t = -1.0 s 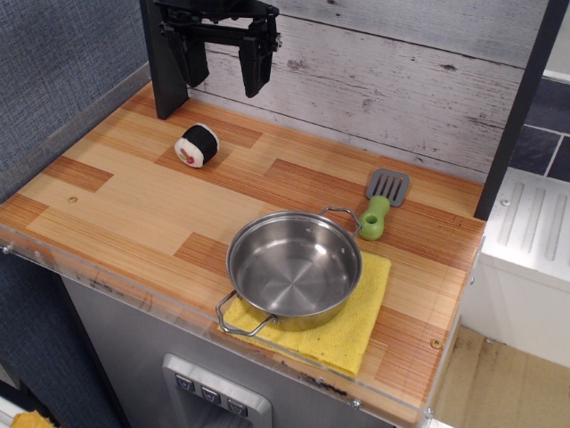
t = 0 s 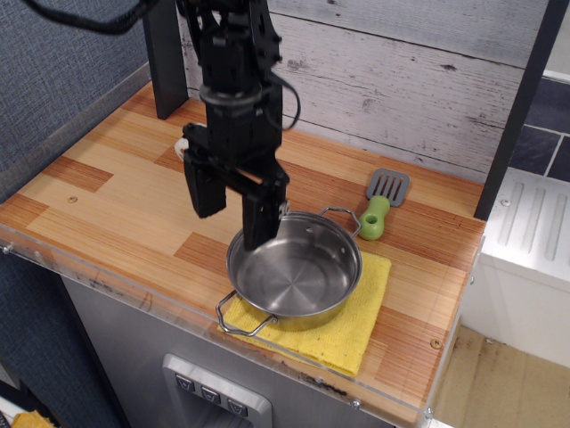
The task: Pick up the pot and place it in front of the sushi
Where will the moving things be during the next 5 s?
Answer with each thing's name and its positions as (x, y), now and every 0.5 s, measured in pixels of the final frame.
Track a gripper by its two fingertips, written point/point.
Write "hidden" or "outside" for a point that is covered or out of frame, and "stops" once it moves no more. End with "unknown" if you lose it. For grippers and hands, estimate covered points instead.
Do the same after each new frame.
steel pot: (293, 271) (300, 276) (307, 282) (312, 282) (243, 182) (132, 173) (102, 173) (123, 179) stops
yellow cloth: (307, 300) (313, 305) (319, 309) (322, 313) stops
black robot gripper: (208, 215)/(256, 247) (222, 238)/(255, 261) (237, 260)/(255, 276) (250, 247)/(264, 257) (178, 164)/(190, 170) (69, 162)/(81, 169) (43, 164)/(55, 170) (66, 161)/(99, 164) (100, 108)/(166, 115) (165, 113)/(230, 124) (174, 107)/(237, 121)

